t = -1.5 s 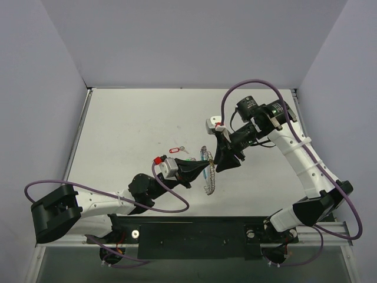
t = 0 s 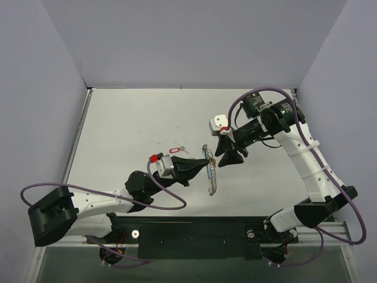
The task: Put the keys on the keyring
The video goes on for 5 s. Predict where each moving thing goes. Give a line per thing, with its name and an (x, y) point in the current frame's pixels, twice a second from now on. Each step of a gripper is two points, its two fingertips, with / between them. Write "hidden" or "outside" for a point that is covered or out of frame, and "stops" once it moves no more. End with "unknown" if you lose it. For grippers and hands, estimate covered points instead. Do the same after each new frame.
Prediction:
large metal keyring with wire loops and blue handle: (210, 170) (207, 171) (204, 172) (203, 173) (204, 174) (202, 175) (198, 171) stops
key with yellow tag: (213, 163) (211, 165) (210, 167) (209, 168) (209, 168) (206, 171) (205, 168) (204, 163) stops
robot's left gripper: (208, 160)/(208, 160) (198, 157)/(198, 157) (203, 163)/(203, 163) (203, 163)/(203, 163) (203, 163)/(203, 163) (203, 162)/(203, 162) (202, 159)/(202, 159) (201, 158)/(201, 158) (199, 157)/(199, 157) stops
robot's right gripper: (218, 165)/(215, 156) (216, 164)/(211, 154) (212, 166)/(206, 157) (211, 169)/(207, 162) (210, 169)/(205, 161) (210, 171)/(206, 164) (211, 171)/(208, 166) (207, 166)/(205, 161) (205, 162)/(205, 160) (203, 161)/(203, 159) (207, 161)/(207, 154)

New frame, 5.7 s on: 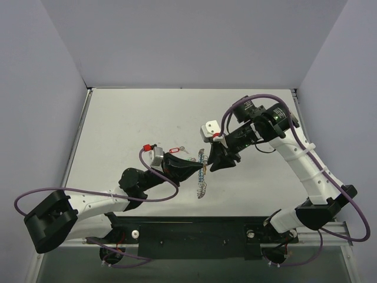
large metal keyring with wire loops and blue handle: (202, 173) (202, 175) (202, 175) (203, 175) (202, 175) (205, 175) (210, 175) stops
key with yellow tag: (204, 169) (206, 170) (206, 170) (206, 171) (206, 171) (209, 172) (213, 171) stops
robot's left gripper: (202, 164)/(202, 164) (203, 166)/(203, 166) (203, 166)/(203, 166) (203, 166)/(203, 166) (203, 166)/(203, 166) (202, 165)/(202, 165) (195, 165)/(198, 175) (208, 168)/(212, 177) (205, 158)/(210, 166) (209, 163)/(211, 167) (211, 164)/(212, 165)
robot's right gripper: (210, 170)/(208, 164) (207, 168)/(205, 163) (207, 169)/(205, 164) (207, 168)/(205, 163) (206, 168)/(205, 165) (206, 166)/(205, 164) (216, 168)/(215, 166) (216, 163)/(215, 162) (215, 164)/(214, 162) stops

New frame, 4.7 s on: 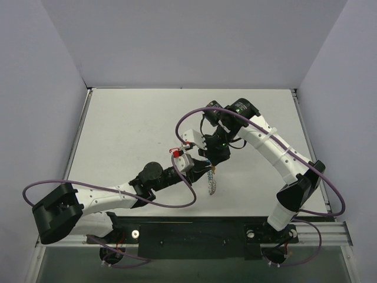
large metal keyring with wire loops and blue handle: (211, 172) (211, 172) (206, 174) (202, 171) stops
key with yellow tag: (213, 170) (213, 170) (208, 169) (206, 166) (207, 164) stops
robot's left gripper: (210, 164)/(211, 167) (211, 164)/(211, 164) (206, 167)/(206, 167) (202, 161)/(202, 161) (203, 158)/(203, 158) stops
robot's right gripper: (214, 165)/(213, 164) (214, 166)/(214, 164) (216, 163)/(215, 156) (219, 168)/(217, 161) (213, 164)/(212, 156) (211, 161)/(210, 155) (209, 162)/(208, 157) (209, 161)/(209, 160) (207, 164)/(207, 162) (208, 165)/(208, 160) (207, 162)/(207, 157)

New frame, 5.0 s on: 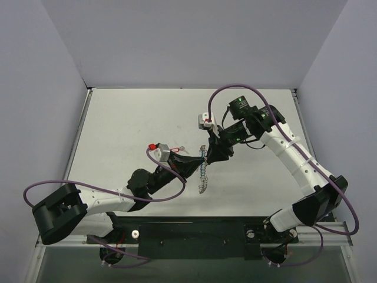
large metal keyring with wire loops and blue handle: (203, 169) (204, 170) (206, 172) (203, 174) (203, 173) (211, 172) (210, 169) (206, 170) (208, 171) stops
key with yellow tag: (206, 163) (206, 164) (207, 166) (206, 167) (206, 167) (212, 167) stops
robot's left gripper: (203, 158)/(203, 158) (204, 159)/(204, 159) (204, 160)/(204, 160) (205, 162)/(205, 162) (205, 162)/(205, 162) (198, 159)/(200, 166) (204, 164)/(209, 174) (205, 160)/(209, 168) (207, 161)/(210, 166) stops
robot's right gripper: (207, 162)/(207, 157) (207, 161)/(206, 156) (206, 163)/(206, 160) (207, 165)/(206, 163) (207, 164)/(207, 162) (212, 166)/(212, 164) (212, 162)/(211, 160) (212, 163)/(211, 161) stops

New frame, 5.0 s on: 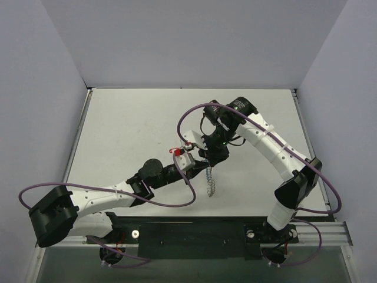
large metal keyring with wire loops and blue handle: (210, 173) (202, 170) (196, 162) (198, 161) (199, 161) (199, 161) (199, 163) (201, 166) stops
key with yellow tag: (211, 168) (203, 165) (199, 159) (200, 158) (201, 157) (200, 157) (201, 159) stops
robot's left gripper: (208, 164)/(208, 164) (200, 161)/(200, 161) (196, 152)/(196, 152) (197, 151)/(197, 151) (197, 151)/(197, 151) (197, 151)/(197, 151) (198, 152)/(198, 152) (200, 155)/(200, 155) stops
robot's right gripper: (211, 166)/(210, 164) (220, 167)/(217, 160) (213, 164)/(211, 156) (206, 155)/(205, 148) (203, 156)/(203, 152) (203, 158)/(203, 154) (208, 164)/(206, 155) (214, 169)/(209, 160) (210, 166)/(207, 159) stops

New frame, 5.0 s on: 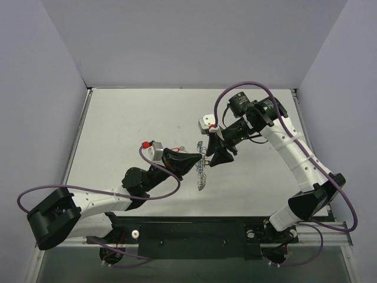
large metal keyring with wire loops and blue handle: (201, 165) (201, 165) (201, 166) (197, 162) (191, 160) (189, 160) (197, 161) (198, 162) stops
robot's left gripper: (201, 155)/(201, 155) (201, 155)/(201, 155) (201, 154)/(201, 154) (198, 151)/(198, 151) (194, 147)/(194, 147) (195, 148)/(195, 148) (195, 151)/(195, 151) stops
robot's right gripper: (210, 165)/(206, 156) (208, 163)/(205, 156) (206, 162)/(204, 158) (202, 157)/(202, 156) (198, 154)/(198, 152) (196, 157)/(196, 154) (203, 157)/(203, 152) (203, 161)/(203, 156) (201, 163)/(201, 159) (201, 160)/(201, 158) (202, 159)/(202, 155)

